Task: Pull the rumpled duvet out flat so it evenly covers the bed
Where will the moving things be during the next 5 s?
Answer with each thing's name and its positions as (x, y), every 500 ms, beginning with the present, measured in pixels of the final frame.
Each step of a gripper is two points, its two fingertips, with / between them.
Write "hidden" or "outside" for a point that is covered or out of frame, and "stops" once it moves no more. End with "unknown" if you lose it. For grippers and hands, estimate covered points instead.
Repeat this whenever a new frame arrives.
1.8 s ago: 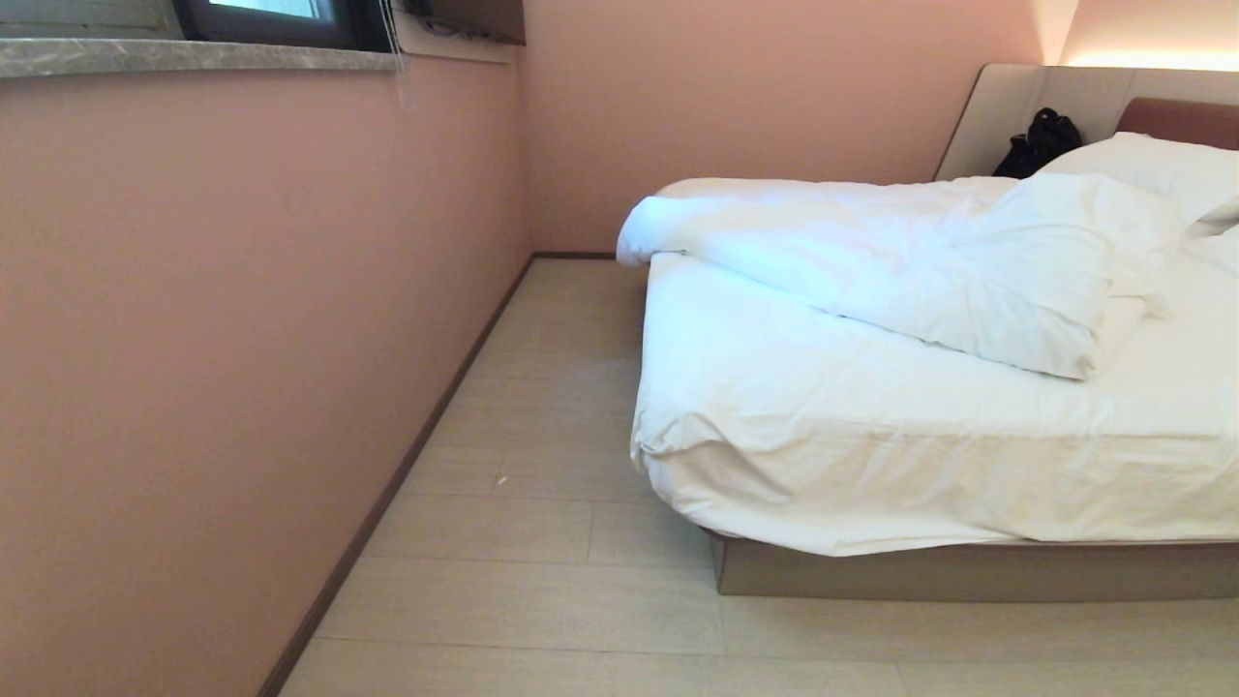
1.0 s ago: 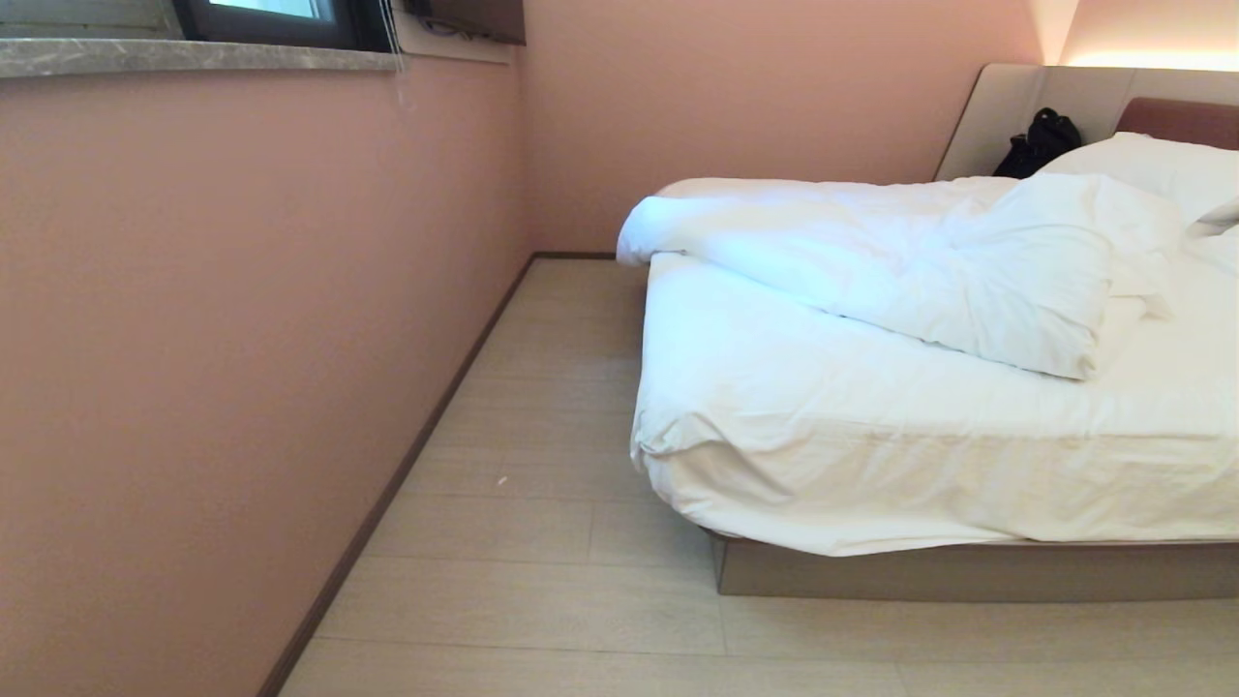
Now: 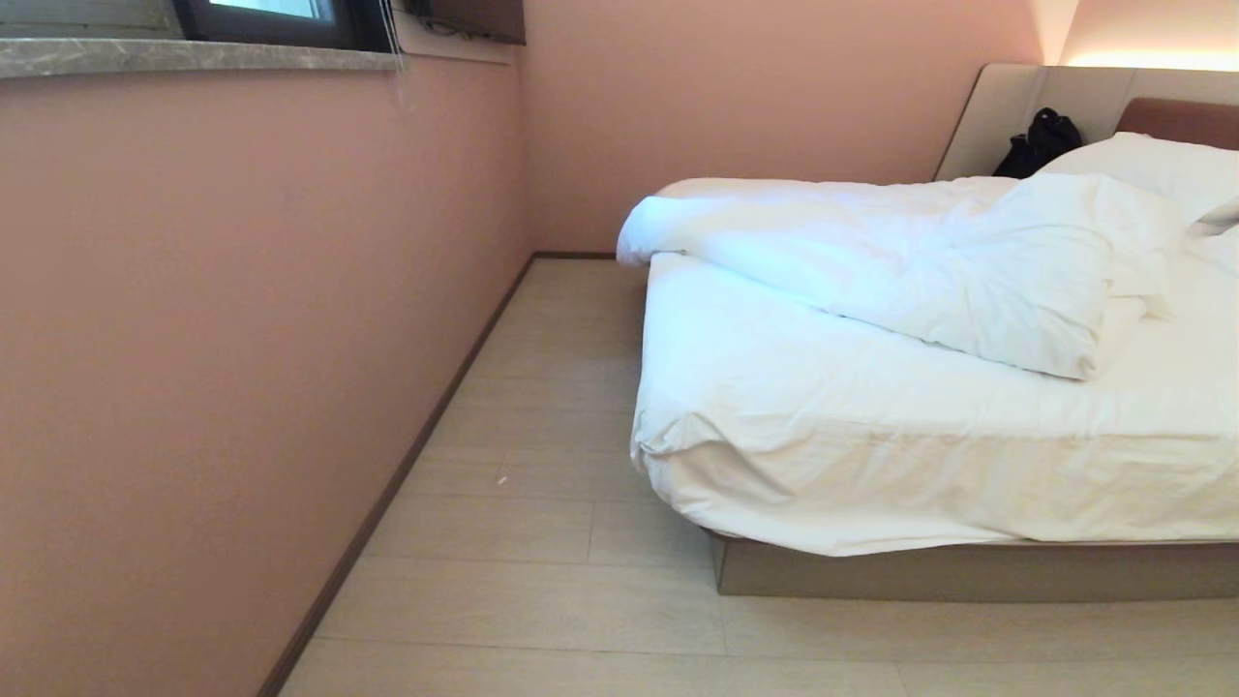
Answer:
white duvet: (941, 257) (955, 272) (977, 288) (998, 305) (1009, 315) (1013, 317) (1008, 314) (996, 315) (968, 319) (935, 324) (894, 325)

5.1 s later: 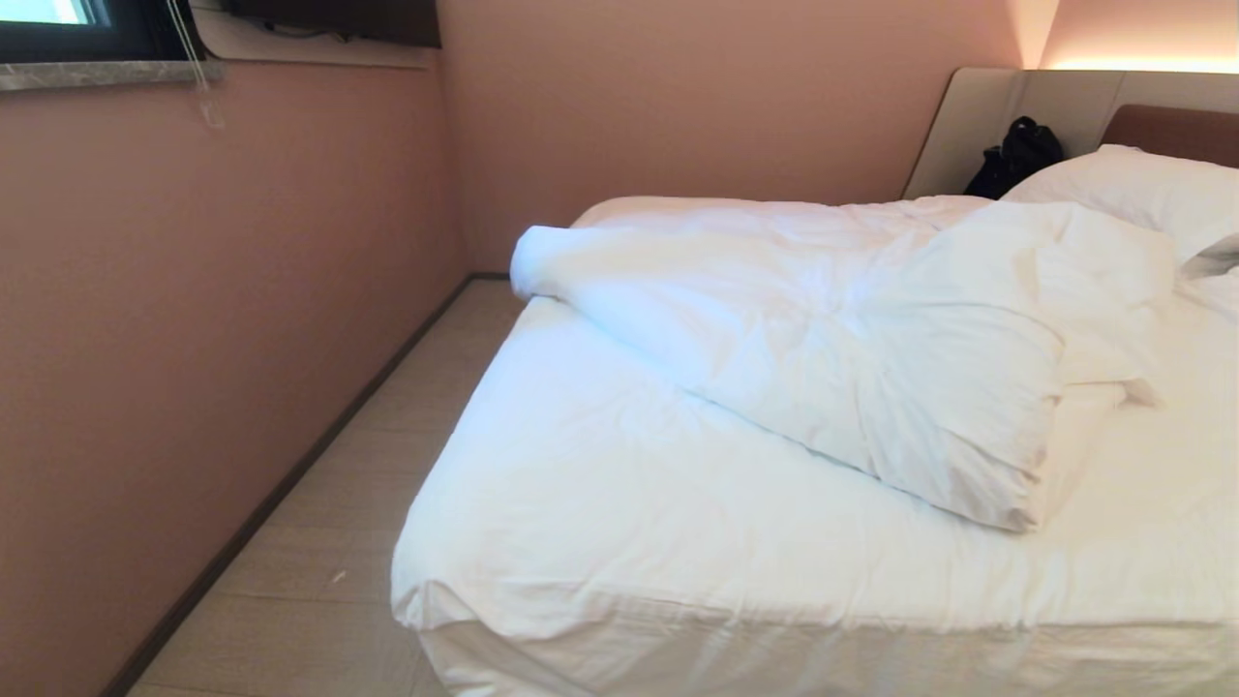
white duvet: (889, 325) (840, 325) (792, 325) (777, 325) stops
robot's left gripper: outside outside outside outside outside outside outside (173, 457)/(176, 458) (364, 375)/(367, 376) (495, 357)/(497, 358) (592, 333)/(595, 334)

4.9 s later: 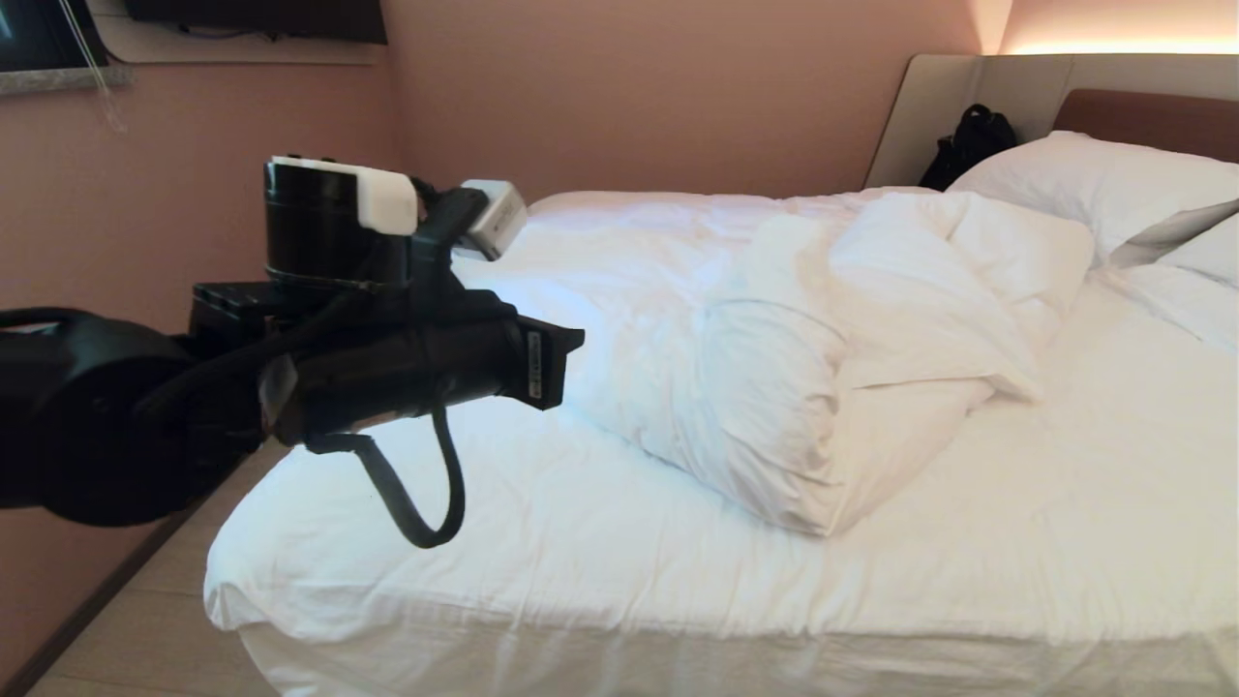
robot's left gripper: (582, 333)/(584, 333) (665, 349)/(668, 350) (713, 360)/(727, 366) (728, 352)/(790, 381) (757, 353)/(843, 393) (753, 358)/(841, 398) (744, 373)/(802, 400) (765, 390)/(769, 391) (727, 449)/(731, 452) (668, 507)/(673, 509) (668, 533)/(684, 542)

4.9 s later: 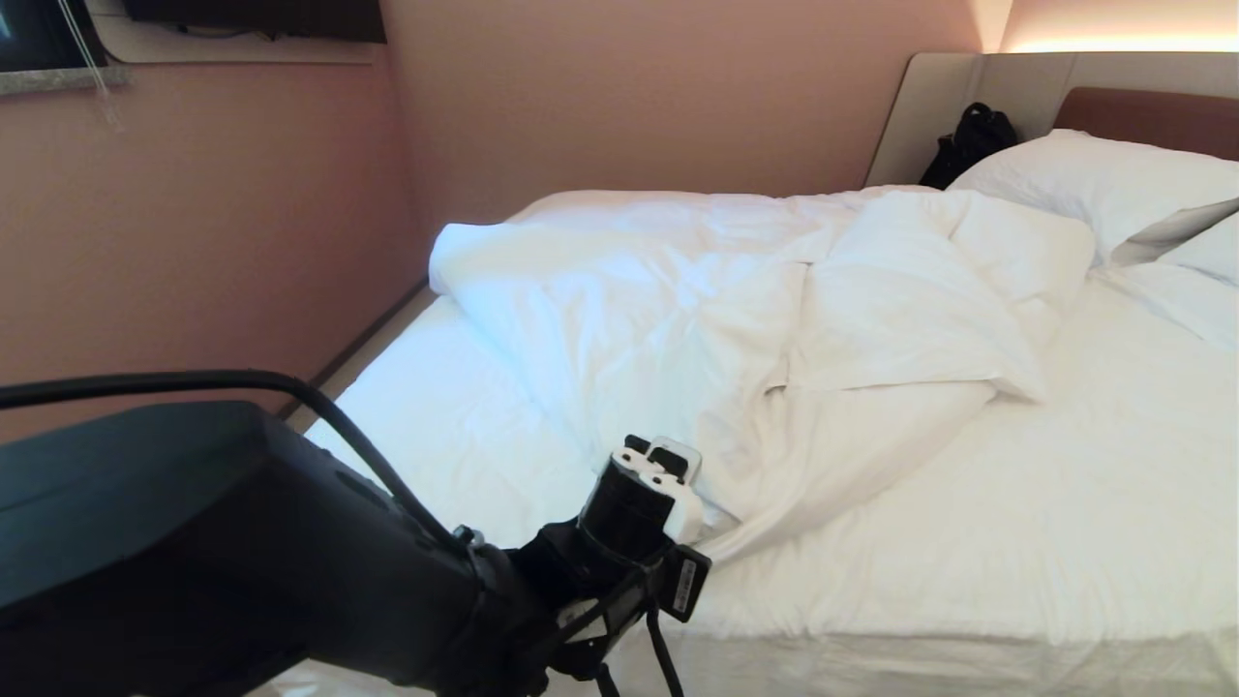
robot's left gripper: (669, 532)/(678, 537) (666, 518)/(724, 551) (669, 402)/(768, 452) (669, 273)/(717, 290) (682, 192)/(686, 193) (672, 272)/(675, 273) (727, 304)/(730, 305) (766, 296)/(790, 307) (765, 279)/(840, 314) (748, 296)/(833, 340) (715, 313)/(797, 357)

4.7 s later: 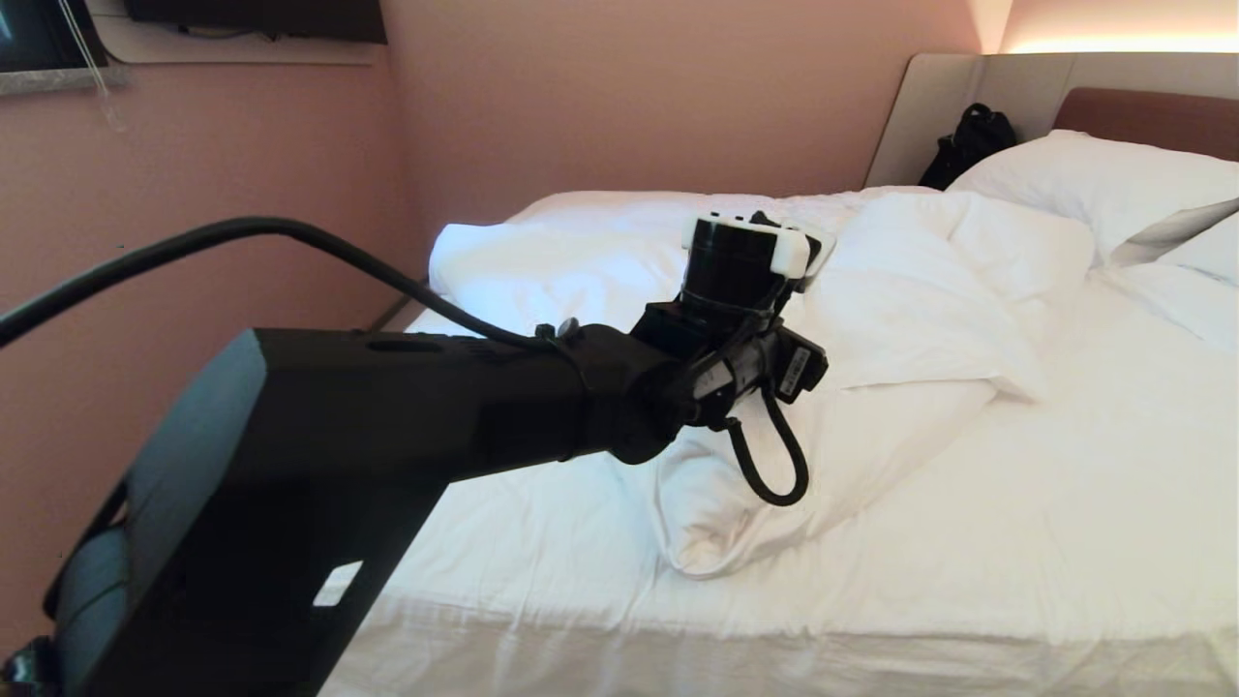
white duvet: (761, 339) (761, 339) (761, 339) (761, 339) (757, 342) (751, 346) (744, 353) (737, 360) stops
robot's left gripper: (740, 301)/(824, 346) (702, 319)/(782, 362) (695, 334)/(761, 371) (721, 353)/(725, 355) (684, 378)/(689, 380) (618, 404)/(622, 407) (555, 437)/(560, 440) (536, 497)/(541, 499) (544, 534)/(549, 536) (541, 499)/(593, 521) (521, 367)/(616, 407)

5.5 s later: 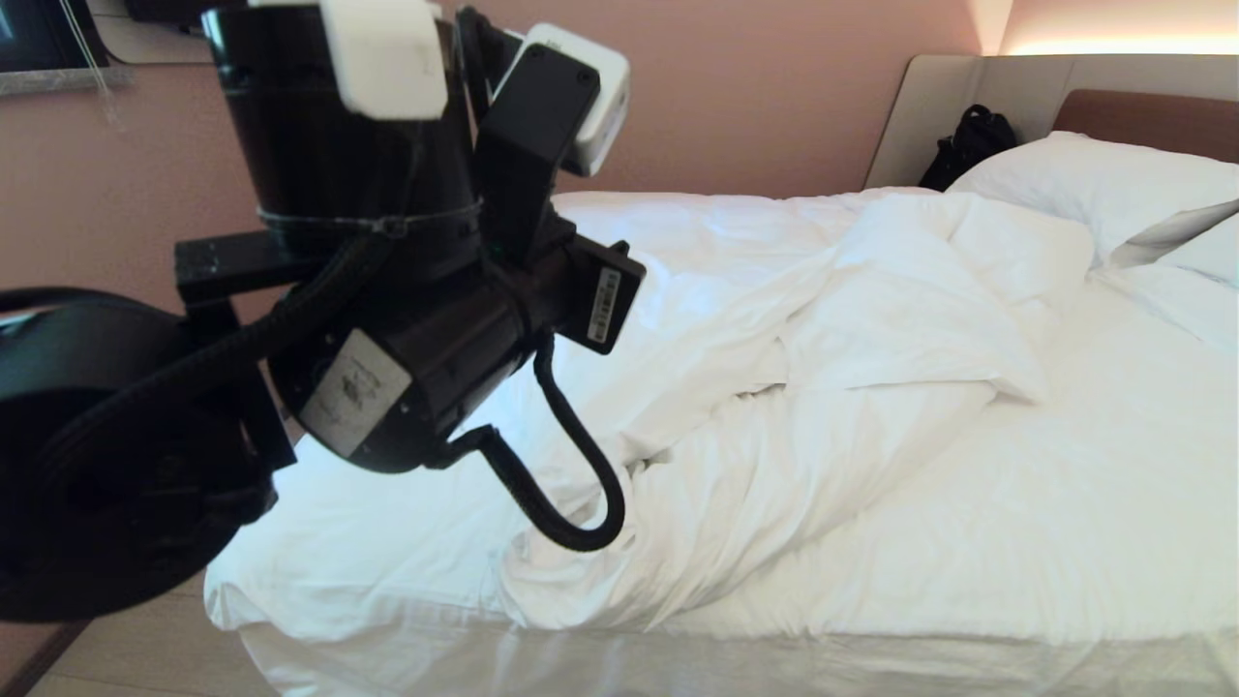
robot's left gripper: (564, 213)/(629, 242) (633, 221)/(636, 223) (653, 270)/(655, 271) (651, 284)/(654, 285) (644, 315)/(646, 316) (641, 316)/(667, 331) (649, 327)/(703, 362) (657, 337)/(721, 377) (645, 358)/(707, 398) (640, 376)/(689, 408) (656, 373)/(659, 375)

